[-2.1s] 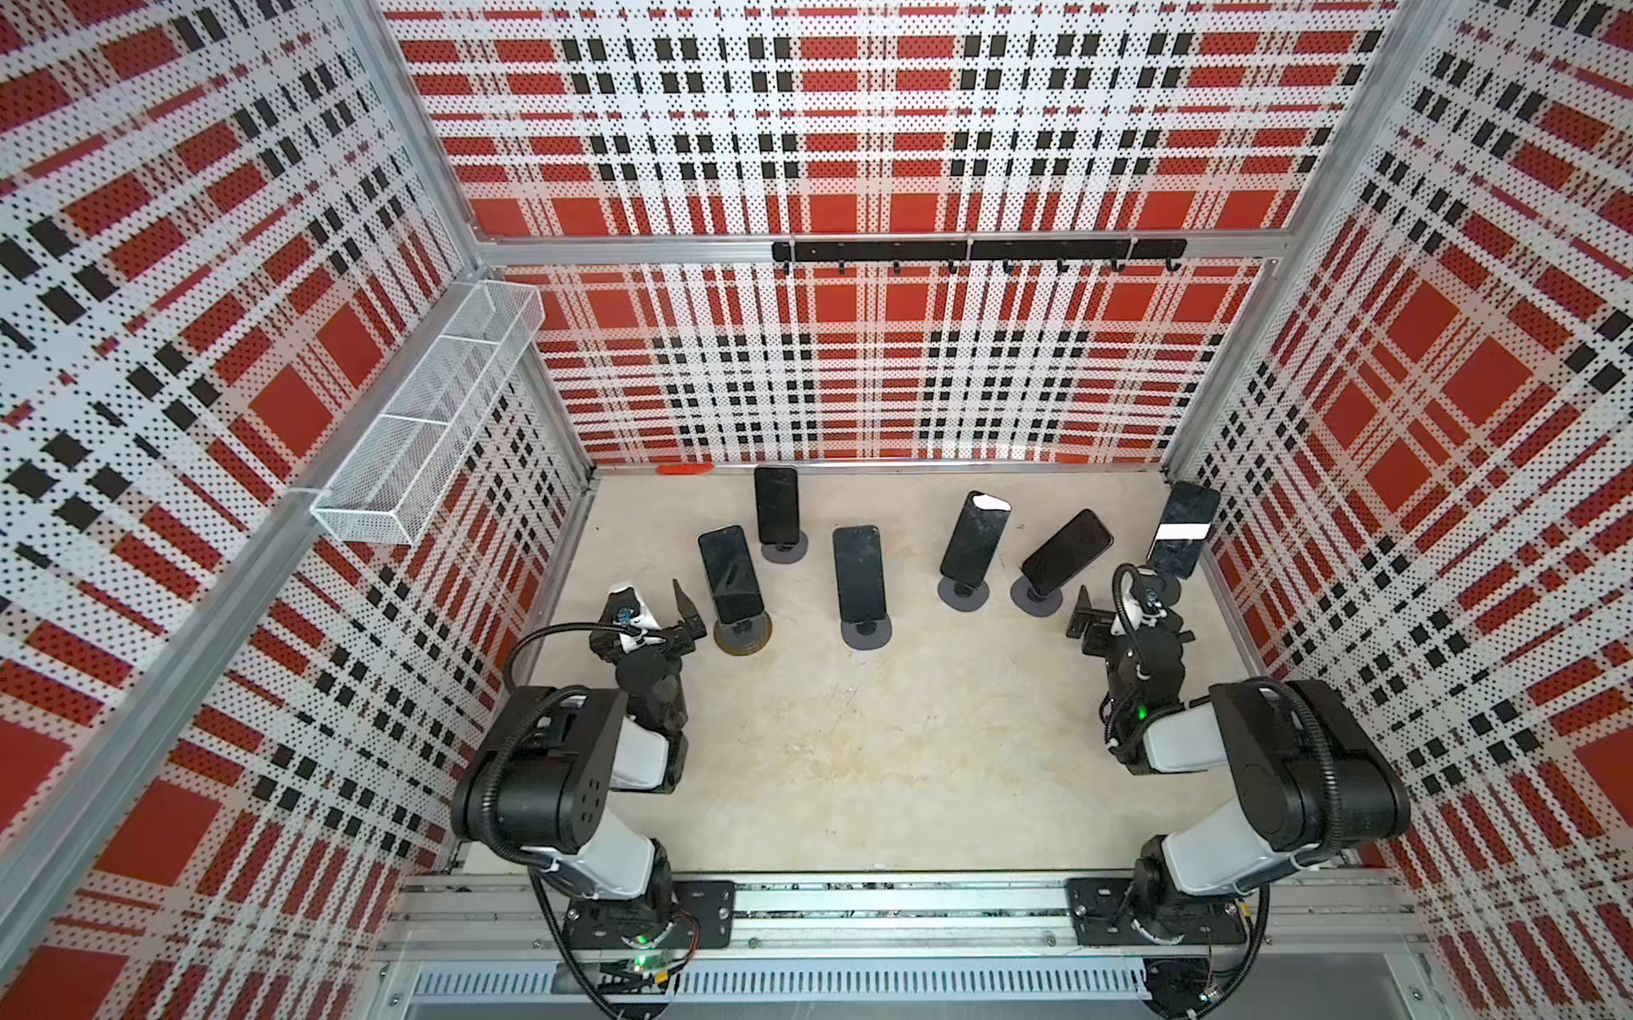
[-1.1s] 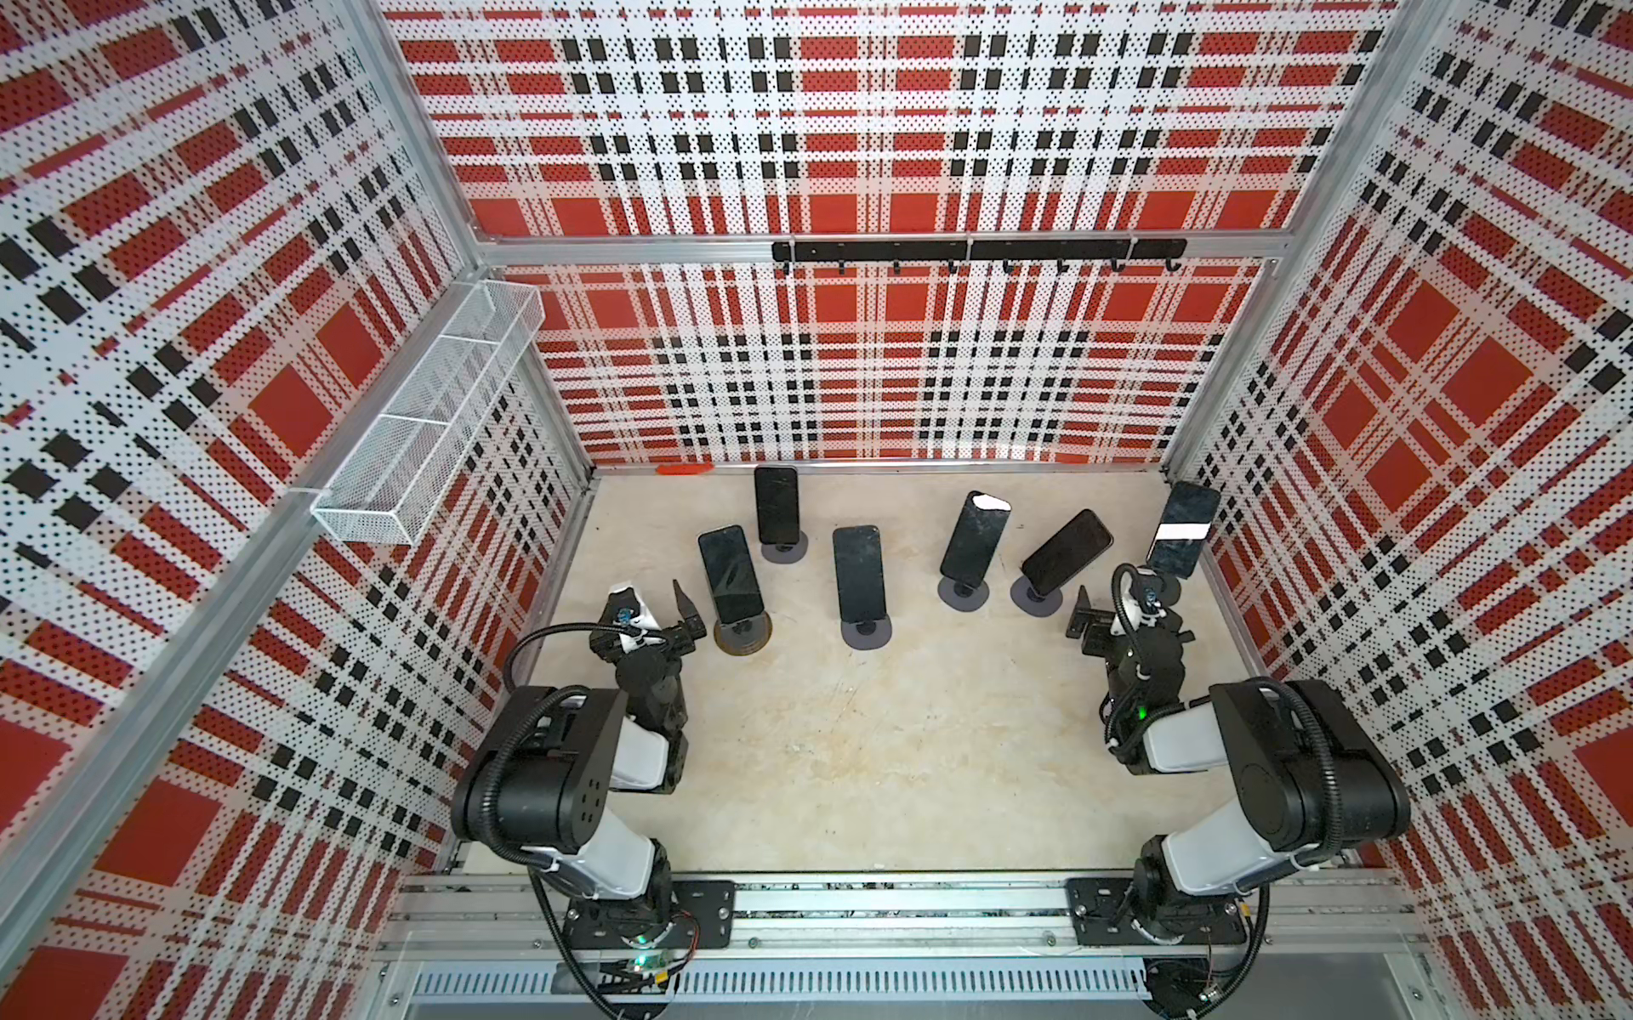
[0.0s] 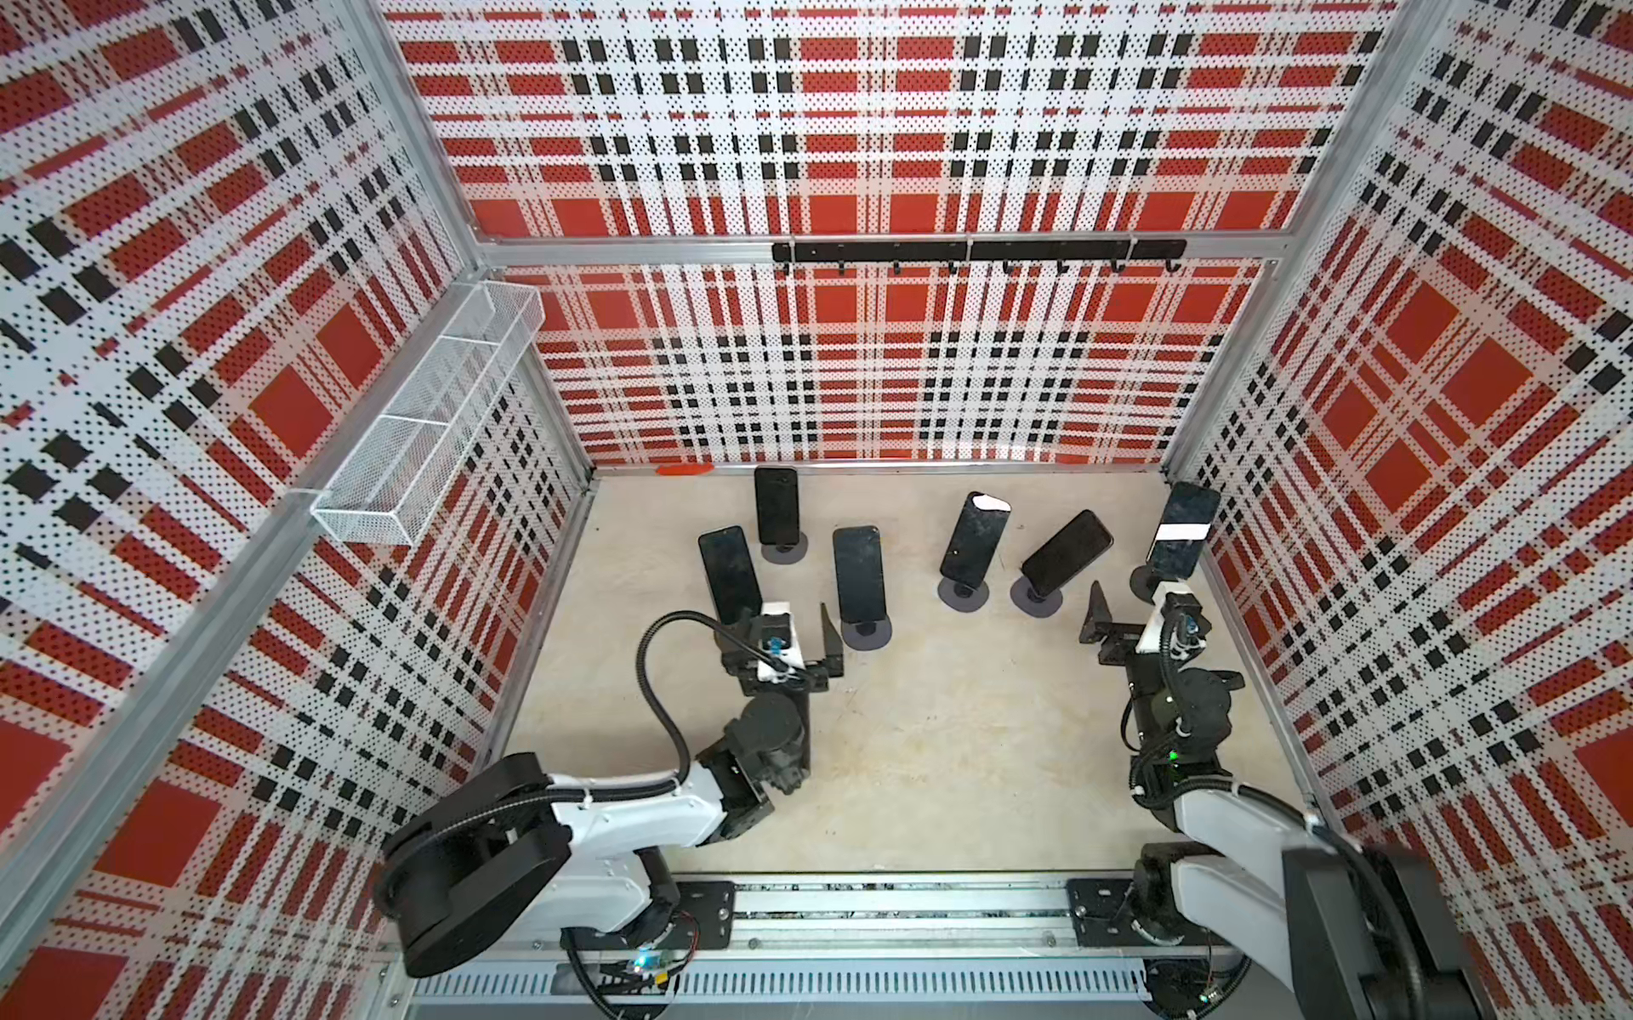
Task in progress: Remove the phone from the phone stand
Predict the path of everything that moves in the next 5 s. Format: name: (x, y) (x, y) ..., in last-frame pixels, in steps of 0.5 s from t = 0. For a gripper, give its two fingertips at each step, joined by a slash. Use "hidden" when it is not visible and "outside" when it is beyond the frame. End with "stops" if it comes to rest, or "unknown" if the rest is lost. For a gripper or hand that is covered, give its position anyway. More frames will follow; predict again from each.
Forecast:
robot's left gripper: (752, 610)/(825, 607) (853, 634)/(920, 652) (905, 649)/(968, 689) (907, 655)/(969, 699) stops
robot's right gripper: (1093, 583)/(1164, 585) (1141, 523)/(1210, 551) (1174, 517)/(1243, 543) (1174, 501)/(1241, 523) (1166, 483)/(1231, 501) (1171, 483)/(1233, 500) (1174, 479)/(1230, 495) (1171, 484)/(1218, 498) stops

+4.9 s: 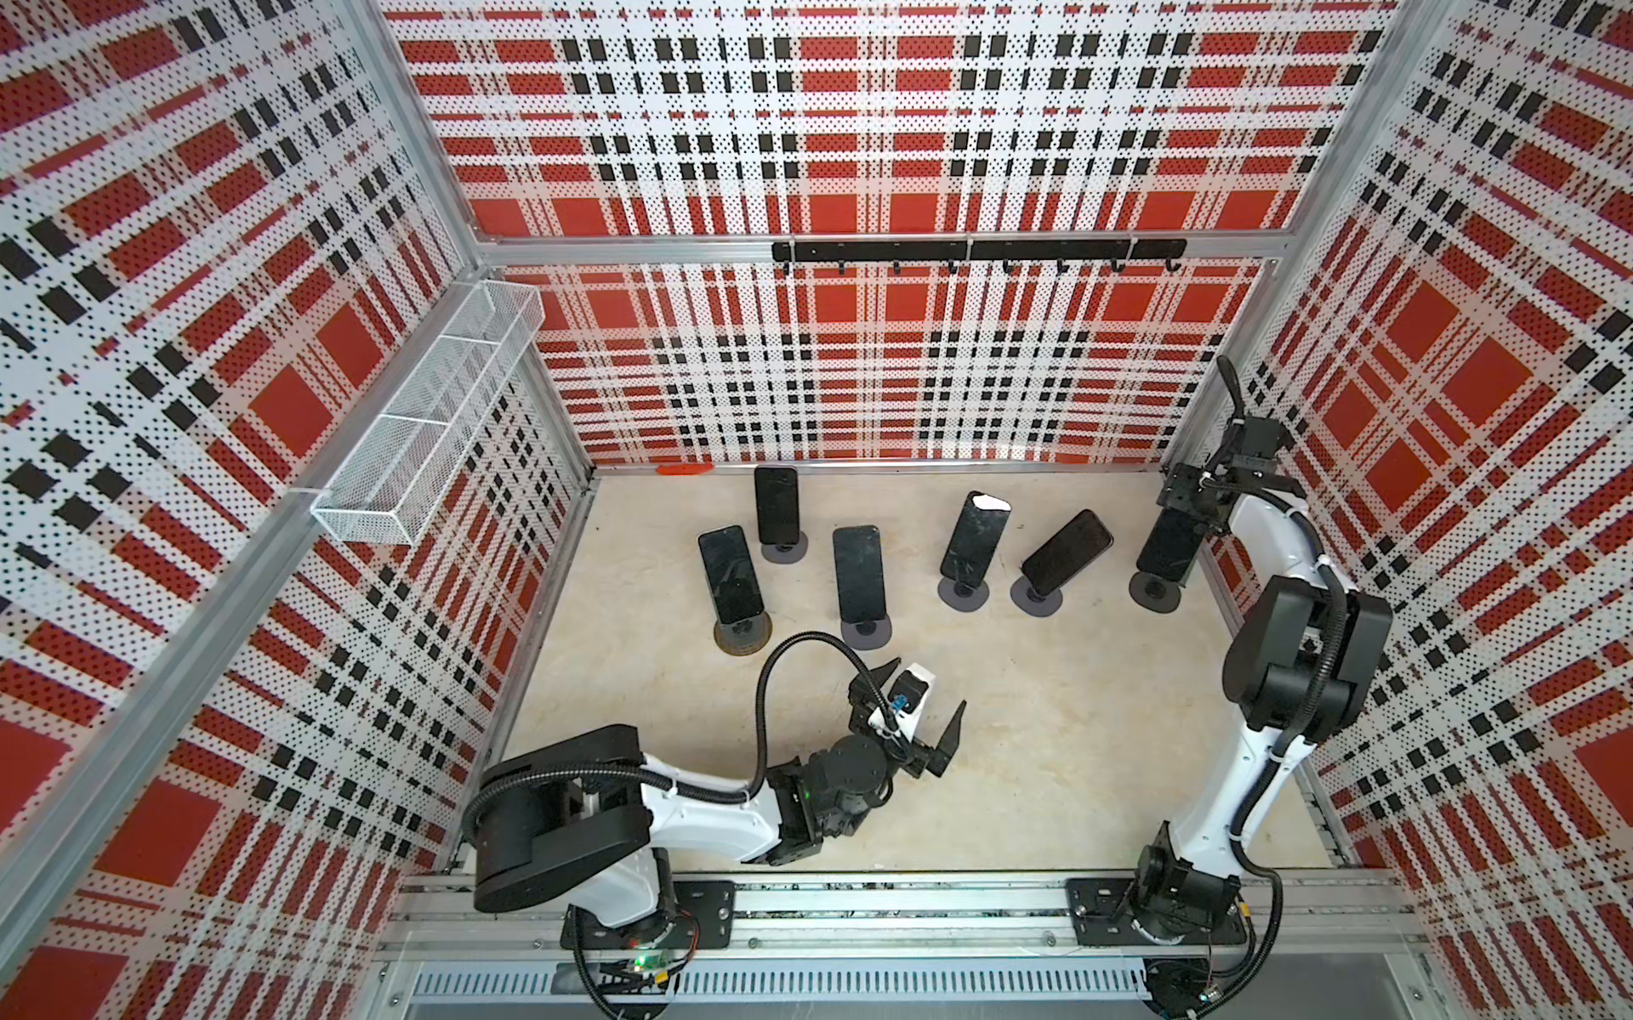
black smartphone: (1176, 535) (1169, 535) (1161, 535) (1157, 553) (1134, 598) (1074, 655) (1004, 699) (968, 738) (953, 759) (944, 756) (933, 757)
robot's left gripper: (900, 662)/(963, 705) (900, 662)/(963, 704) (902, 663)/(965, 706) (903, 664)/(965, 706) (899, 659)/(962, 701) (895, 656)/(958, 695) (871, 647)/(935, 678) (866, 644)/(930, 673) (852, 645)/(918, 671) (834, 645)/(902, 666) (829, 645)/(898, 666)
robot's right gripper: (1170, 488)/(1214, 505) (1163, 491)/(1206, 509) (1155, 495)/(1197, 515) (1157, 510)/(1199, 530) (1126, 556)/(1171, 574) (1057, 613)/(1102, 623) (965, 667)/(1008, 662) (922, 703)/(963, 690) (906, 722)/(947, 705) (891, 717)/(931, 699) (877, 721)/(916, 700)

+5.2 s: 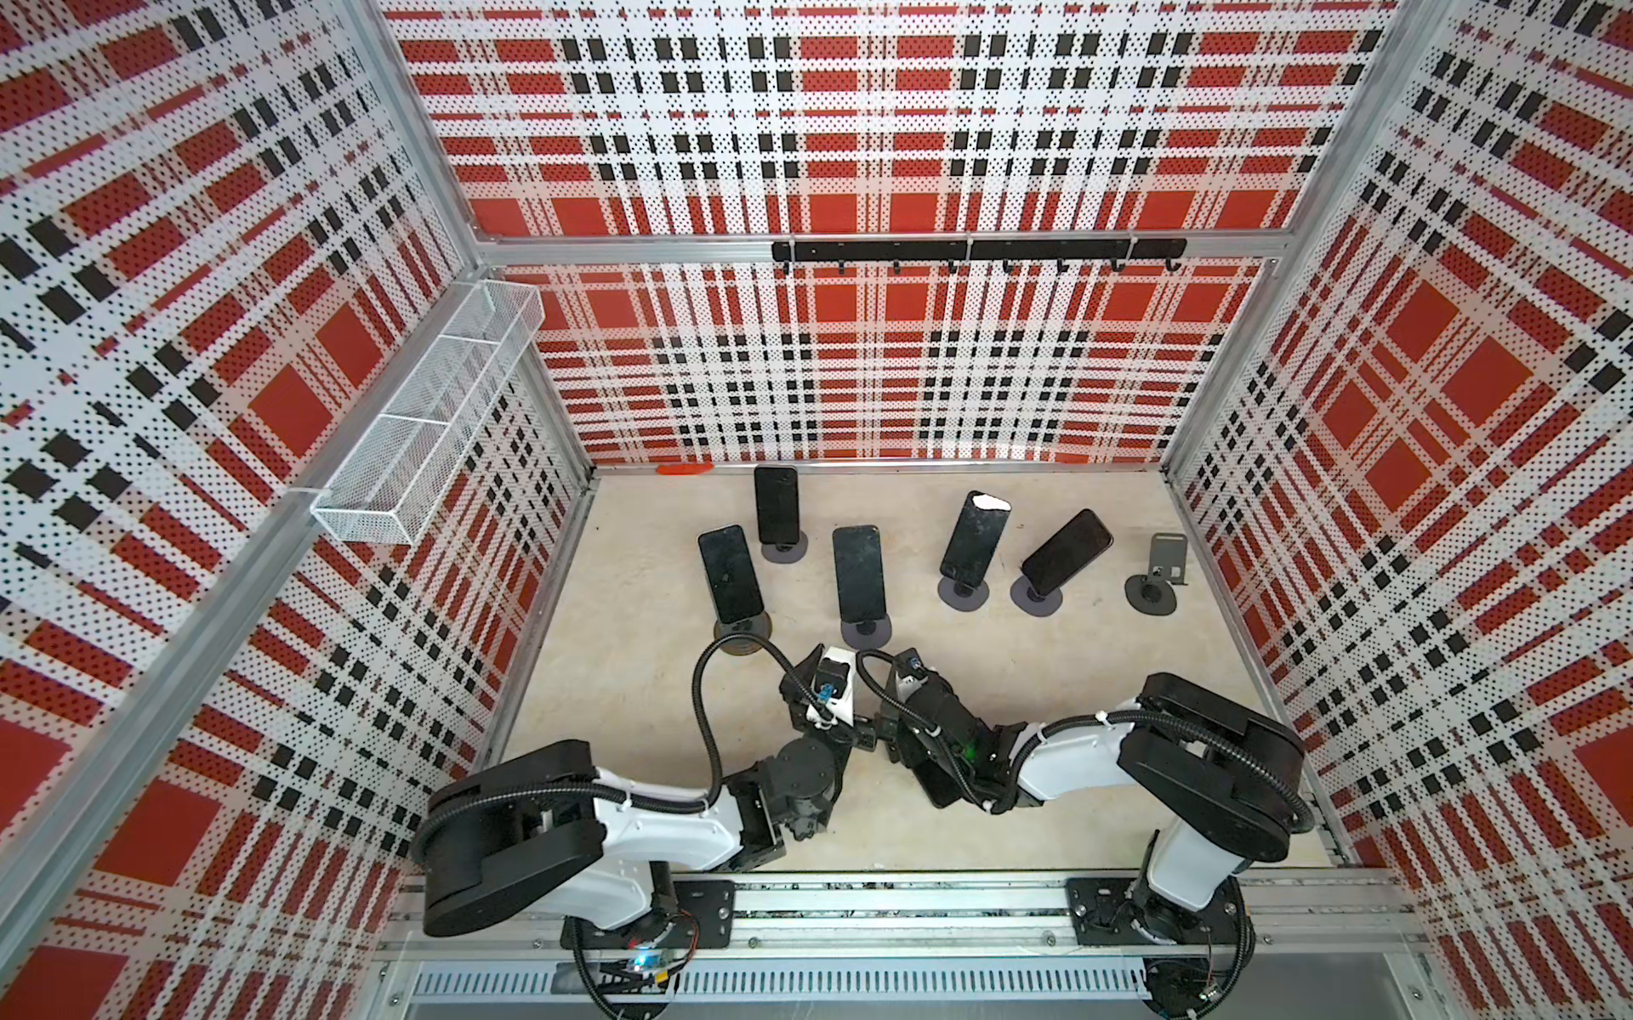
robot's left gripper: (821, 646)/(892, 665) (793, 649)/(865, 664) (766, 648)/(839, 655) (759, 645)/(831, 650) (739, 644)/(810, 641) stops
robot's right gripper: (877, 722)/(916, 700) (873, 722)/(912, 700) (864, 731)/(903, 706) (861, 732)/(903, 705) (858, 711)/(903, 683) (901, 609)/(964, 594) (1004, 528)/(1070, 556) (1082, 514)/(1133, 564) (1074, 504)/(1122, 552) (1094, 490)/(1137, 539) (1093, 491)/(1135, 539)

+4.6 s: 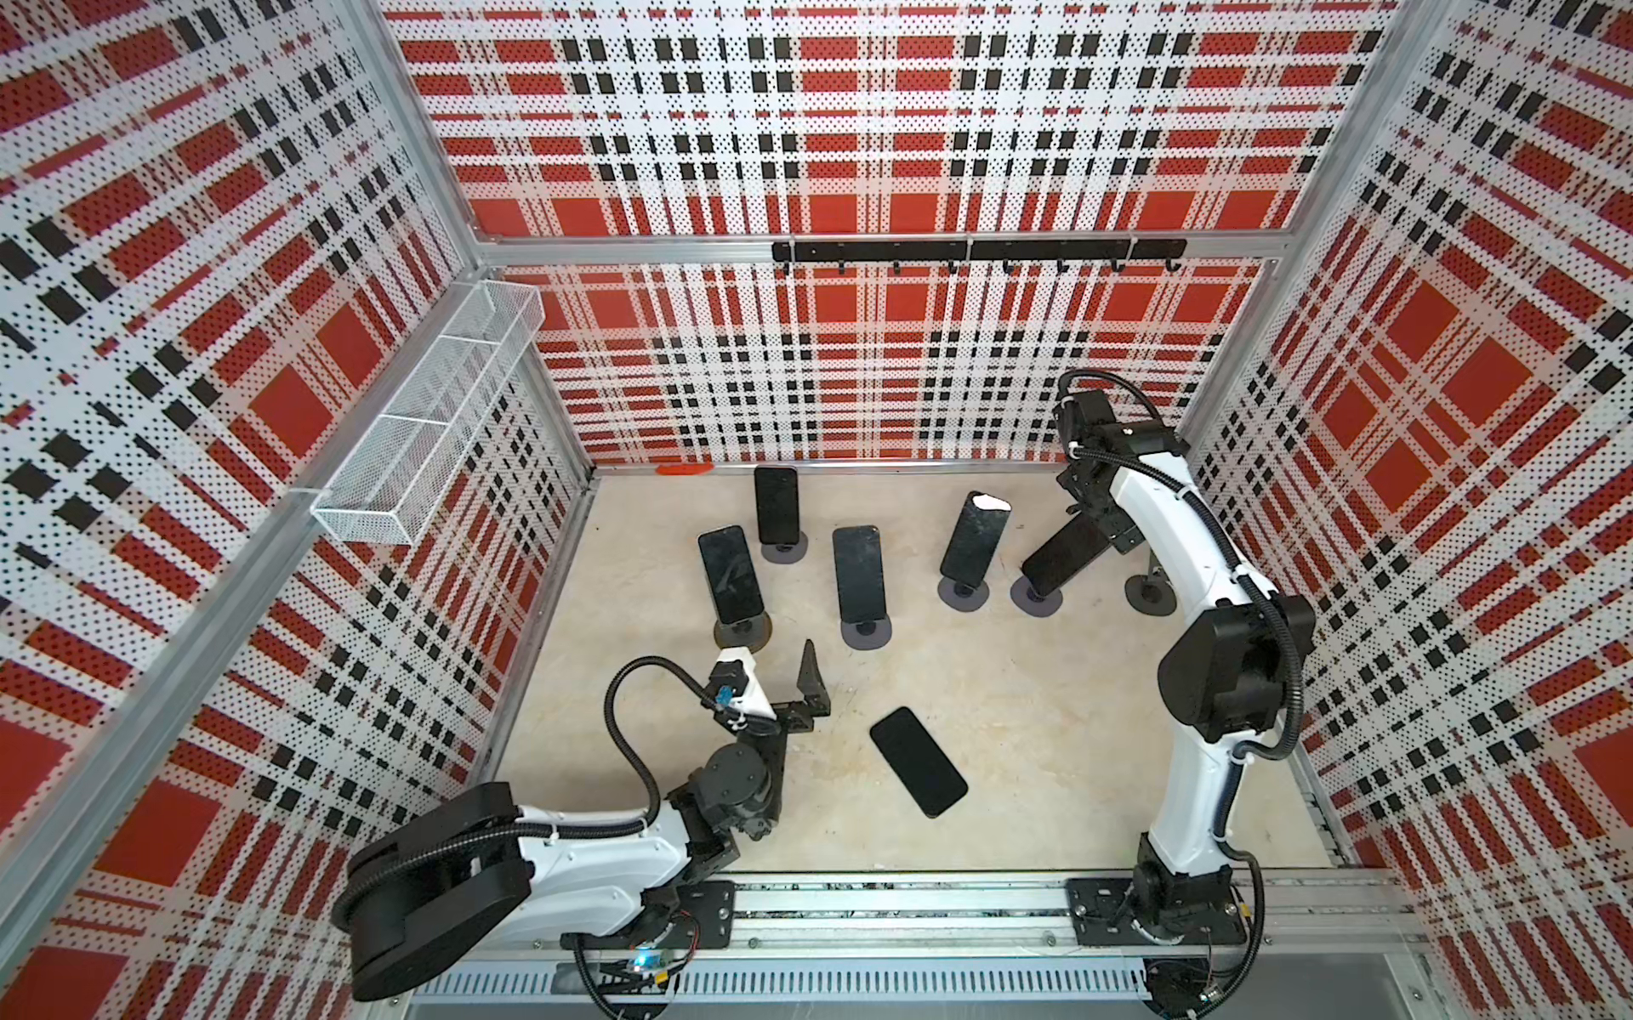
robot's right gripper: (1095, 488)/(1138, 536) (1092, 494)/(1133, 541) (1085, 502)/(1124, 548) (1077, 515)/(1114, 558) stops

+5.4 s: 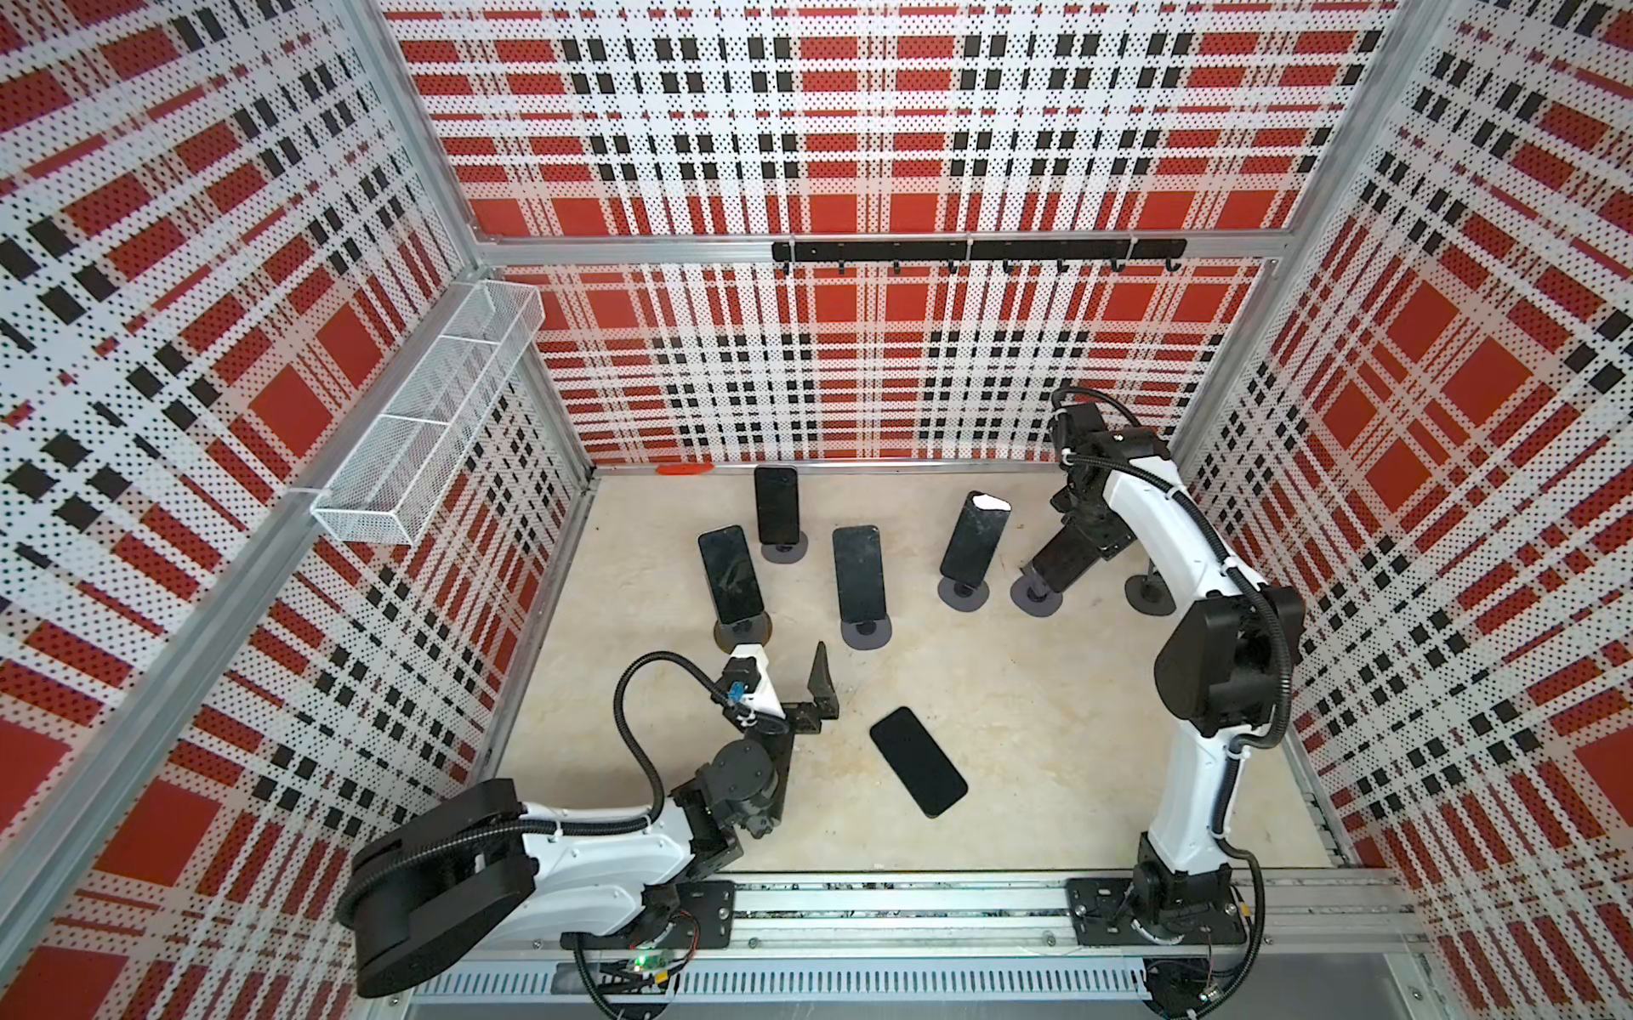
black smartphone: (1074, 548) (1082, 570) (1062, 621) (1027, 679) (1010, 726) (999, 758) stops
robot's right gripper: (1082, 513)/(1115, 546) (1083, 526)/(1126, 554) (1058, 582)/(1109, 598) (998, 651)/(1048, 651) (981, 705)/(1027, 694) (959, 738)/(1002, 720) stops

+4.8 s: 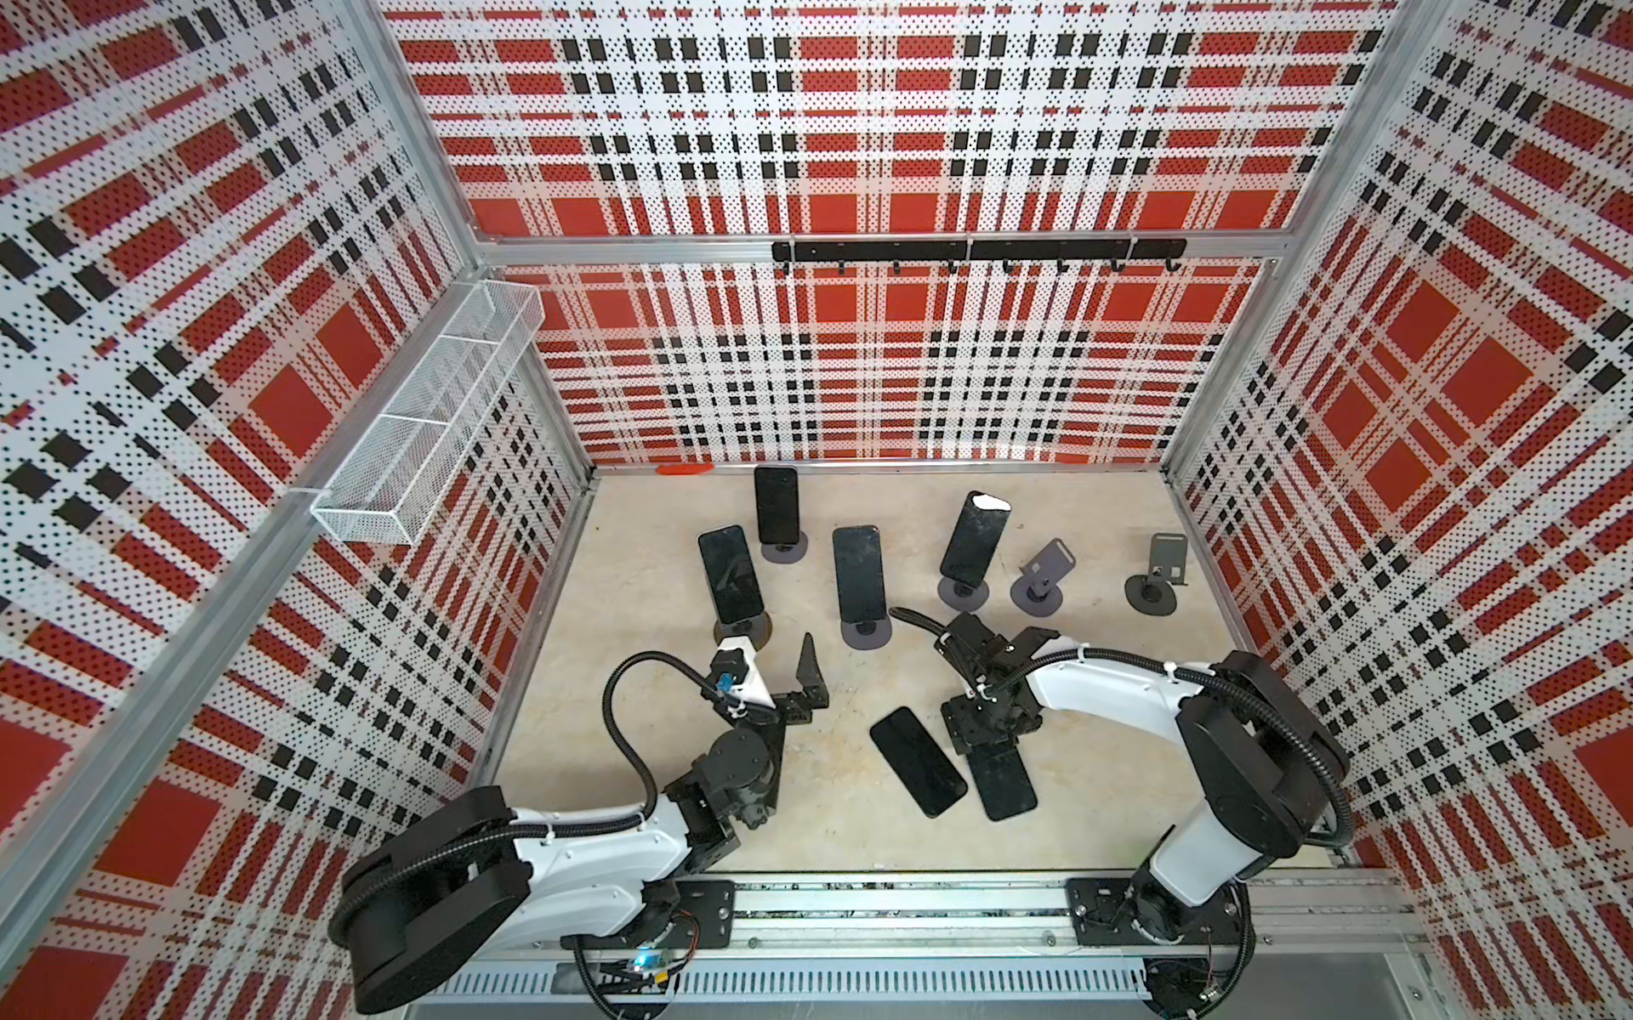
robot's right gripper: (958, 742)/(1004, 728) (957, 742)/(1003, 727) (955, 742)/(1002, 726) (949, 720)/(1000, 705) (956, 582)/(1019, 588) (977, 520)/(1036, 550) (959, 489)/(1017, 514) (961, 487)/(1019, 507) (964, 495)/(1017, 512) stops

